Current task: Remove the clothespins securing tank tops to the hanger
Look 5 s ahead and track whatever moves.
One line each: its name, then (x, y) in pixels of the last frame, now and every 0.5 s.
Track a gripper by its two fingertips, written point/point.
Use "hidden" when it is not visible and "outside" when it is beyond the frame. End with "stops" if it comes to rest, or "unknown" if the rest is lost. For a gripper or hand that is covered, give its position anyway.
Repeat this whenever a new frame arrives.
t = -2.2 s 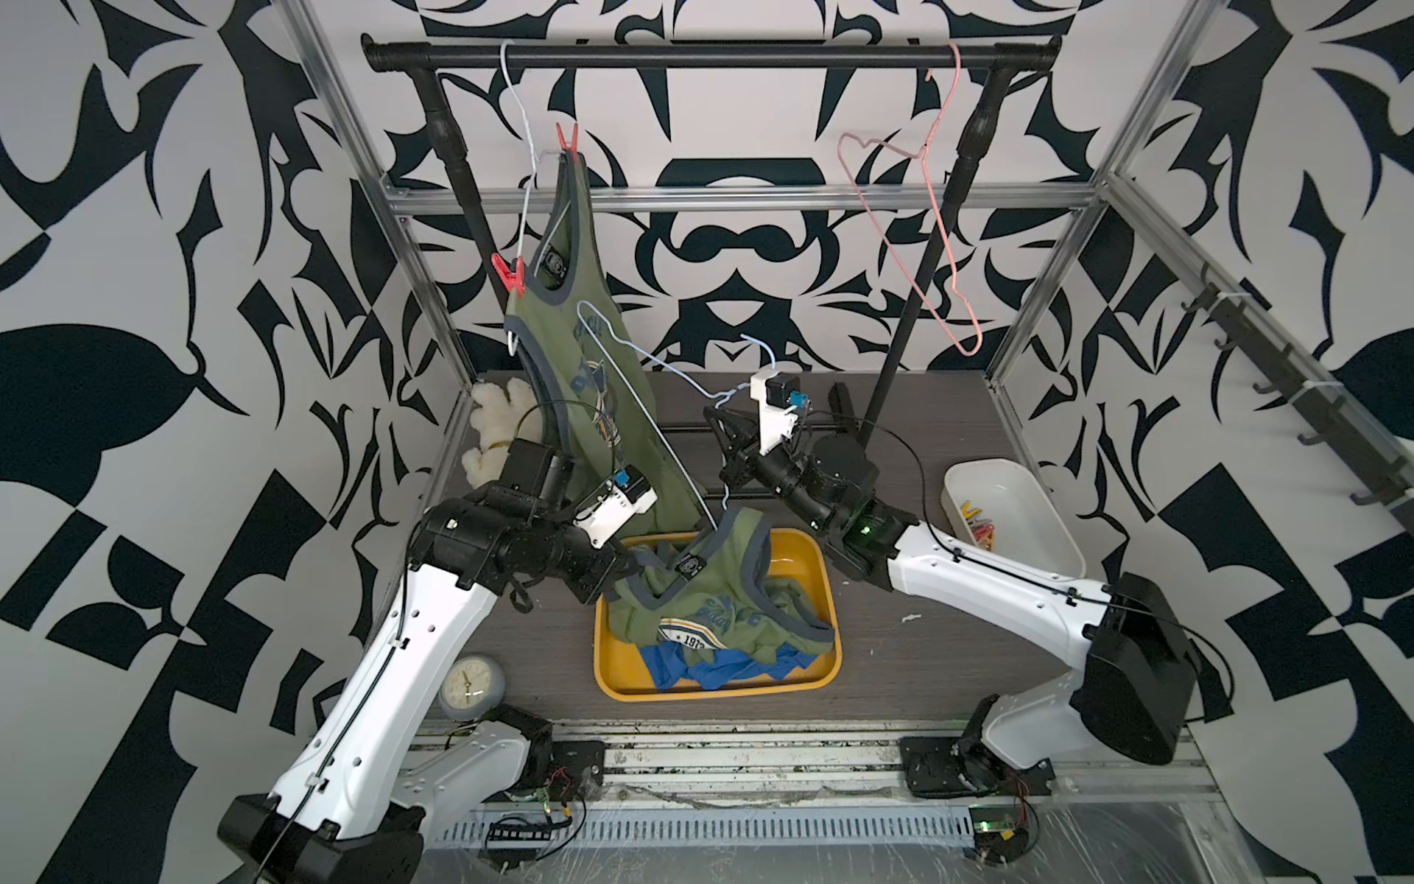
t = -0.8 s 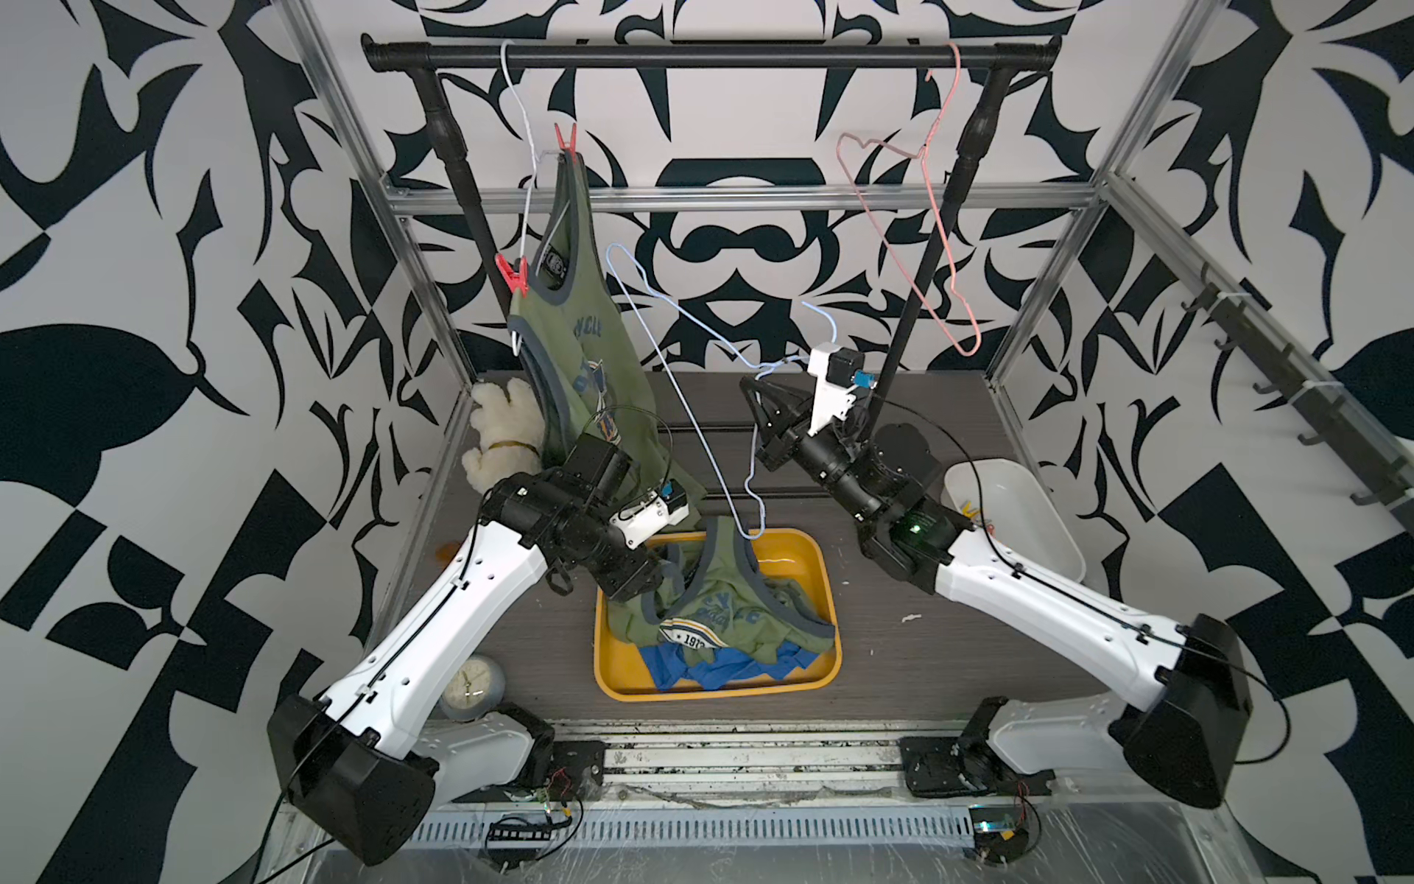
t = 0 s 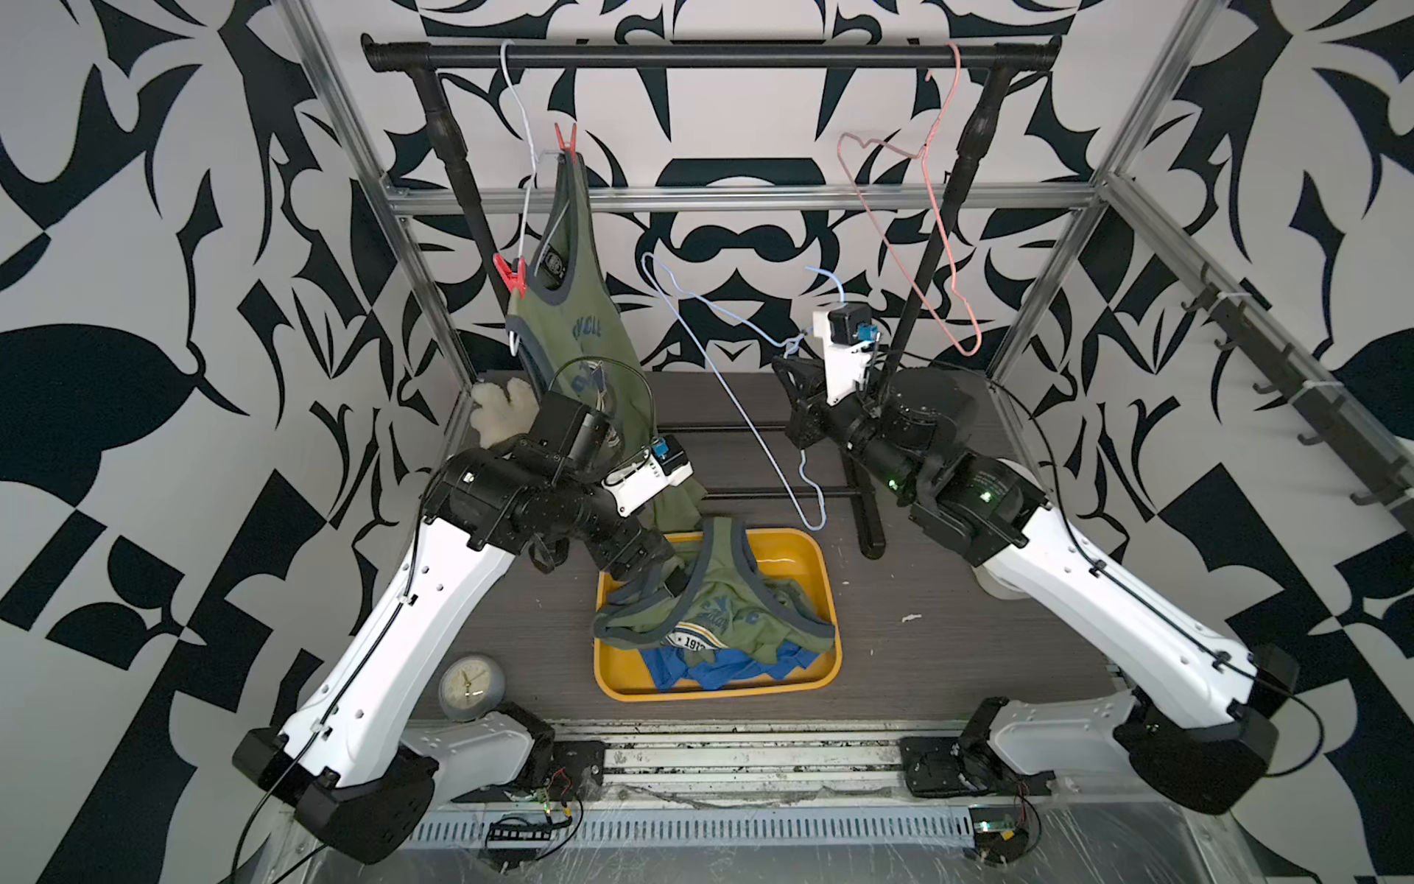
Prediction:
light blue wire hanger: (747, 382) (759, 329) (781, 260) (803, 191) (815, 177) (809, 275) (790, 371) (773, 412) (762, 431) (762, 438) (736, 462)
robot's left gripper: (642, 510)/(669, 552) (641, 474)/(672, 522) (644, 467)/(676, 515) (655, 470)/(686, 515) (672, 460)/(701, 499) (684, 399)/(713, 441) (695, 345)/(722, 400) (700, 355)/(722, 413) (706, 392)/(718, 441) (715, 426)/(715, 426) (698, 452)/(698, 453)
robot's right gripper: (775, 362)/(776, 362) (778, 305)/(778, 305) (770, 249)/(770, 249) (812, 157)/(812, 157) (829, 158)/(829, 158) (816, 236)/(816, 236) (810, 343)/(810, 343) (753, 404)/(753, 404) (763, 411)/(763, 411) (772, 421)/(772, 421) (792, 439)/(805, 416)

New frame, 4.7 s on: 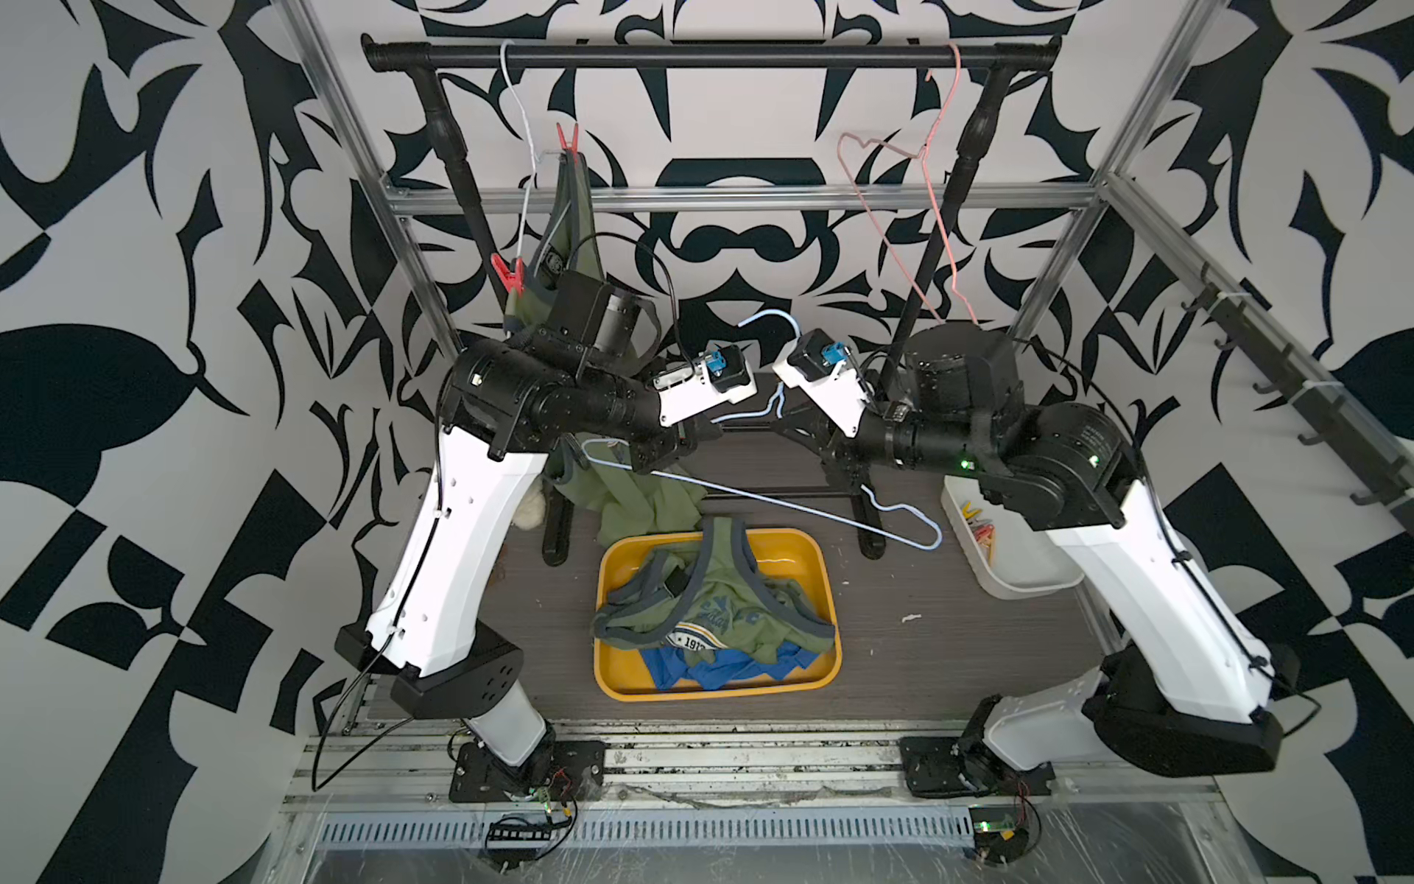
light blue wire hanger: (762, 440) (731, 465) (725, 466) (726, 461) (739, 446) (780, 396) (814, 284) (819, 191) (829, 164) (840, 178) (851, 192)
robot's left gripper: (714, 431)/(714, 432) (690, 458)/(690, 459) (684, 451)/(685, 452) (689, 445)/(689, 446) (706, 431)/(706, 432) (708, 356)/(724, 417) (650, 300)/(696, 356) (649, 353)/(691, 410) (644, 378)/(683, 435) (634, 364)/(676, 422) (496, 242)/(589, 295)
robot's right gripper: (772, 425)/(772, 425) (837, 430)/(853, 409) (860, 522)/(876, 502) (845, 549)/(860, 533) (843, 554)/(844, 552) (862, 536)/(862, 536) (868, 427)/(868, 427) (848, 323)/(848, 323) (843, 300)/(843, 300) (824, 301)/(844, 300) (870, 317)/(896, 317)

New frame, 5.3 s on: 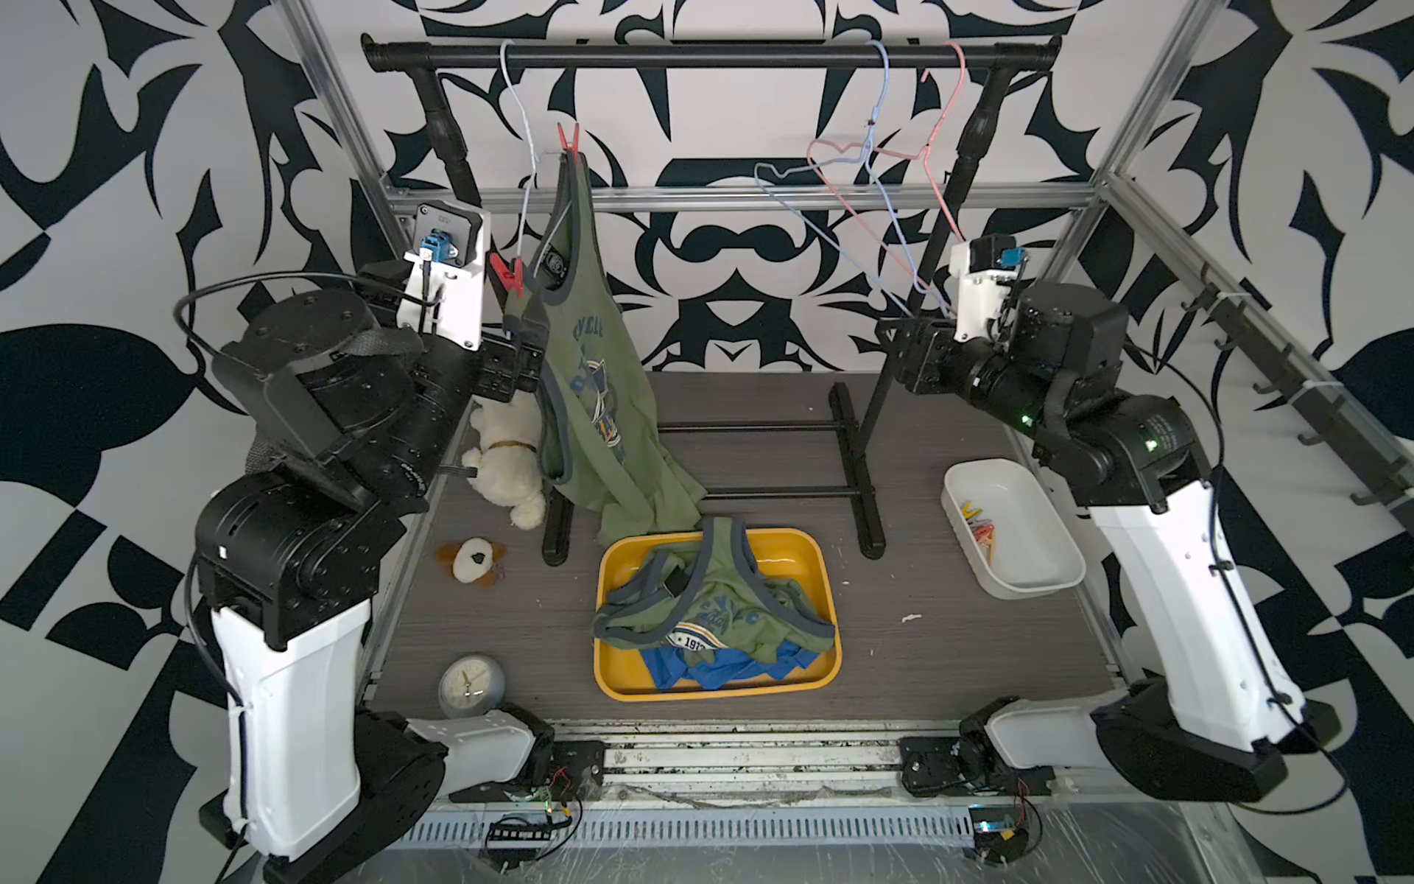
red clothespin: (508, 274) (508, 274) (519, 276) (578, 264) (574, 265) (552, 270) (535, 273) (540, 272) (538, 272) (536, 272) (527, 273)
red clothespin: (568, 139) (568, 139) (566, 139) (525, 146) (527, 146) (541, 144) (551, 142) stops
robot's left gripper: (433, 258)/(534, 291) (413, 291)/(509, 307) (502, 329)/(576, 352) (583, 335)/(641, 372) (598, 373)/(647, 423) (589, 389)/(637, 439) (606, 372)/(649, 423) (574, 406)/(621, 472) (397, 317)/(503, 349) stops
robot's right gripper: (877, 327)/(901, 328) (842, 359)/(859, 355) (755, 373)/(772, 364) (729, 349)/(748, 341) (649, 315)/(665, 305) (574, 339)/(588, 329) (576, 328)/(593, 317) (591, 303)/(609, 291) (533, 351)/(552, 337) (550, 325)/(570, 315) (500, 350)/(527, 331)

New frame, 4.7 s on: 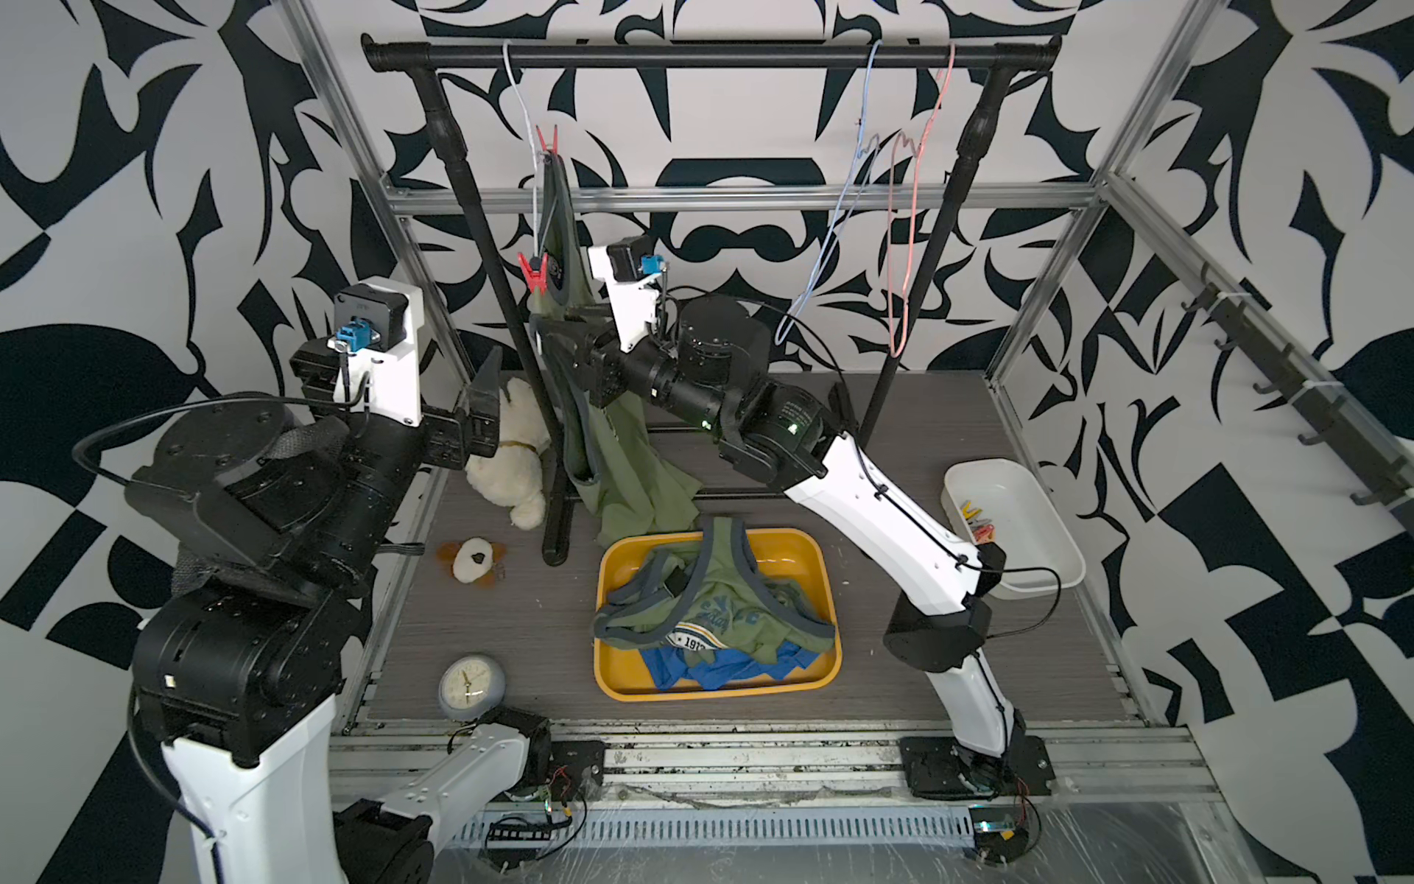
green tank top with blue trim: (601, 371) (597, 371) (598, 371) (603, 371) (594, 364) (590, 362) (589, 355) (590, 346) (600, 339) (619, 334) (681, 331)
white wire hanger: (537, 199) (535, 199) (537, 199) (543, 199) (555, 193) (557, 192) (556, 178) (560, 162) (585, 154) (618, 146) (693, 135)
red clothespin: (535, 272) (521, 274) (529, 274) (555, 270) (605, 262) (610, 259) (612, 246) (621, 232) (654, 220) (700, 210) (819, 209)
red clothespin: (548, 141) (557, 139) (555, 139) (539, 143) (493, 146) (484, 146) (484, 129) (487, 112) (500, 107) (517, 103) (559, 90)
robot's right gripper: (534, 329)/(557, 316) (506, 341)/(536, 324) (512, 347)/(540, 333) (535, 314)/(559, 304) (588, 286)/(602, 282) (588, 286)/(590, 285) (596, 267)/(598, 267) (595, 260)/(597, 259) (640, 218)/(641, 217) (665, 244)/(666, 243) (761, 250)/(763, 249)

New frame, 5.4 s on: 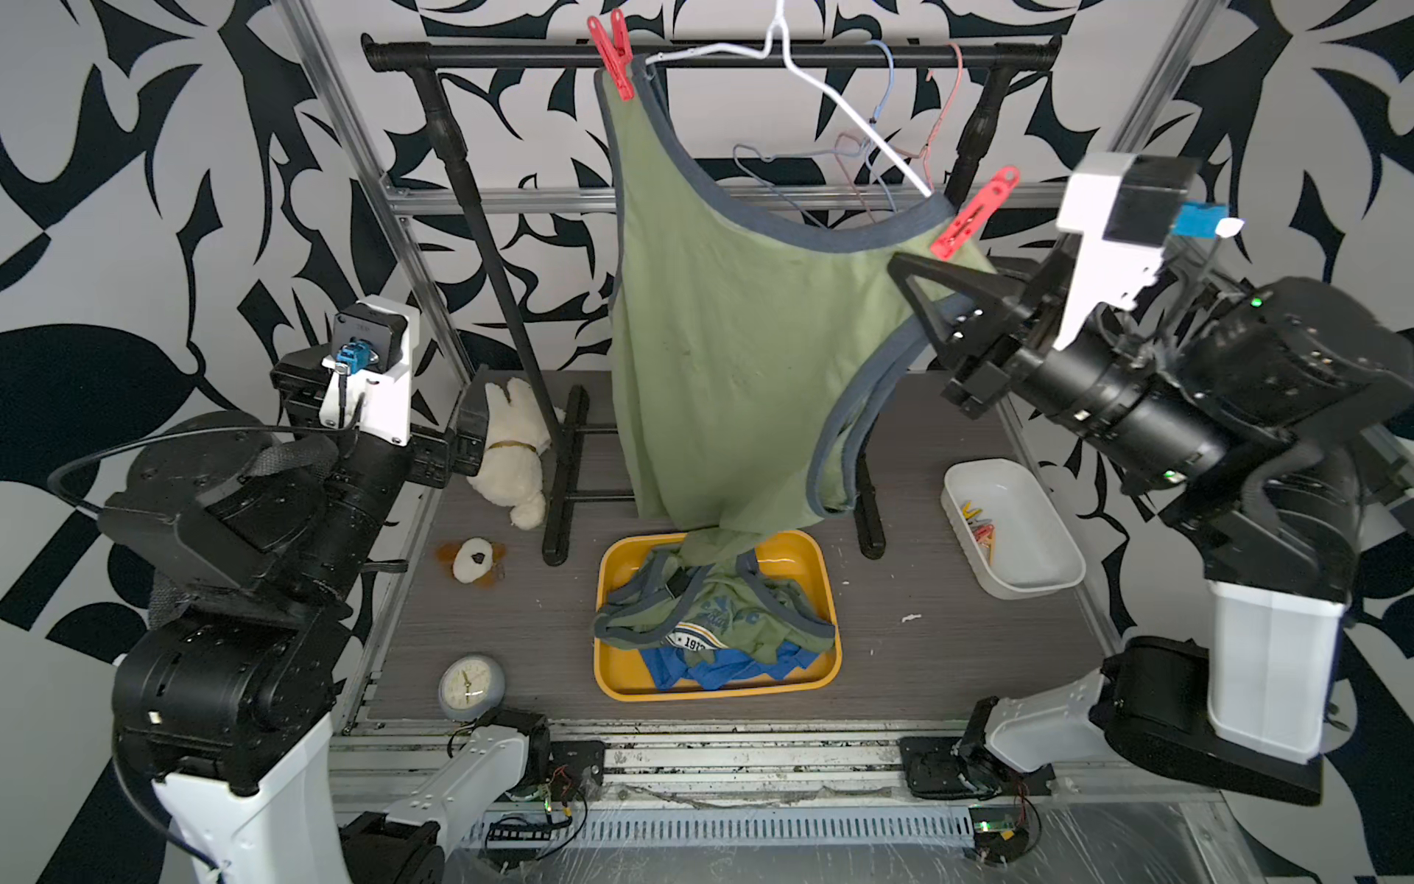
green tank top with blue trim: (756, 323) (834, 309) (912, 309) (800, 404) (703, 478) (687, 531) (679, 556) (675, 563) (671, 571) (665, 581) (659, 590)
white wire hanger: (789, 126) (936, 101) (1095, 91) (856, 190) (690, 272) (644, 363) (625, 411) (625, 428) (622, 442) (618, 452) (613, 462)
red clothespin: (974, 212) (1166, 233) (1354, 284) (1094, 290) (858, 339) (796, 398) (764, 431) (753, 447) (746, 460) (740, 472) (735, 484)
red clothespin: (612, 53) (641, 18) hidden (626, 113) (517, 283) (484, 390) (472, 446) (474, 467) (470, 484) (462, 498) (454, 512)
robot's left gripper: (371, 332)/(483, 366) (389, 345)/(495, 380) (395, 349)/(500, 384) (390, 353)/(498, 390) (402, 393)/(515, 466) (473, 353)/(563, 424) (531, 351)/(597, 427) (565, 371)/(596, 406) (576, 377)/(578, 379) (574, 392)/(576, 394) (589, 414)/(591, 416)
robot's right gripper: (892, 256)/(893, 254) (1006, 263)/(1007, 261) (1210, 284)/(1210, 282) (931, 330)/(932, 328) (792, 391)/(793, 389) (751, 449)/(751, 448) (733, 483)/(733, 482) (728, 497)/(728, 495) (722, 503)/(722, 500) (729, 502)/(737, 471) (741, 466)/(746, 440)

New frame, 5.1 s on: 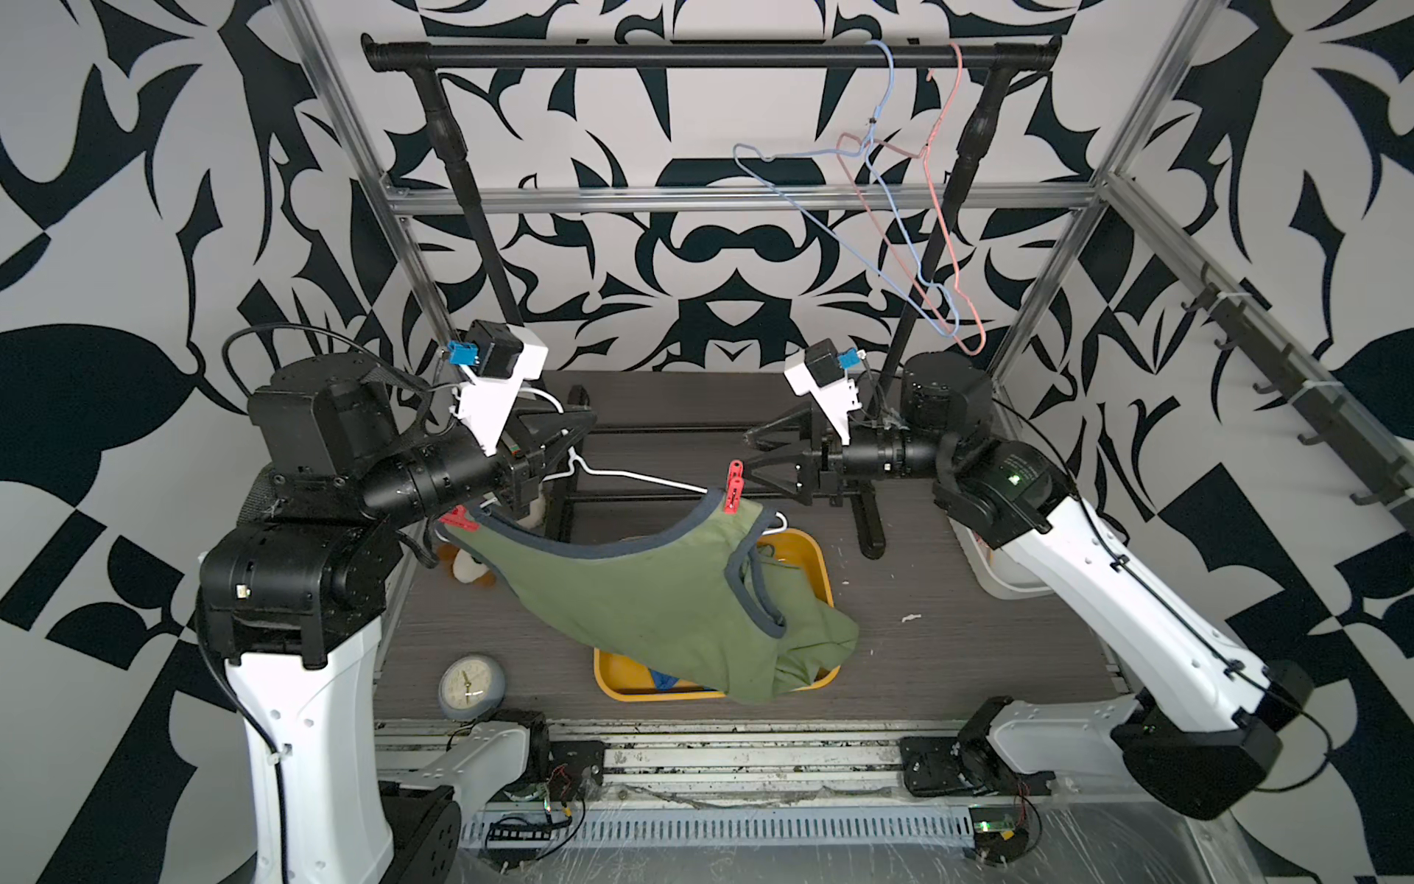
white wire hanger: (612, 464) (614, 461) (619, 452) (626, 442) (628, 440) (630, 438) (631, 440) (632, 444) stops
red clothespin: (734, 486) (736, 485) (739, 478) (743, 466) (745, 464) (747, 462) (758, 455) (773, 446) (877, 464) (973, 502) (983, 526)
red clothespin: (453, 515) (458, 513) (468, 506) (478, 497) (481, 496) (484, 495) (487, 498) (490, 501) stops
robot's left gripper: (590, 415)/(591, 417) (593, 415)/(595, 417) (602, 404)/(604, 406) (605, 392)/(607, 394) (607, 389)/(608, 390) (609, 389)/(610, 391) (609, 390)/(611, 391) (615, 399)/(616, 400) (619, 399)/(620, 400) stops
robot's right gripper: (740, 469)/(743, 444) (772, 471)/(771, 436) (750, 474)/(749, 445) (763, 474)/(759, 440) (737, 473)/(736, 443) (732, 462)/(734, 437) (733, 448)/(734, 440) (748, 412)/(750, 409) (876, 441)/(880, 440) (989, 462)/(992, 464) (988, 494)/(997, 501)

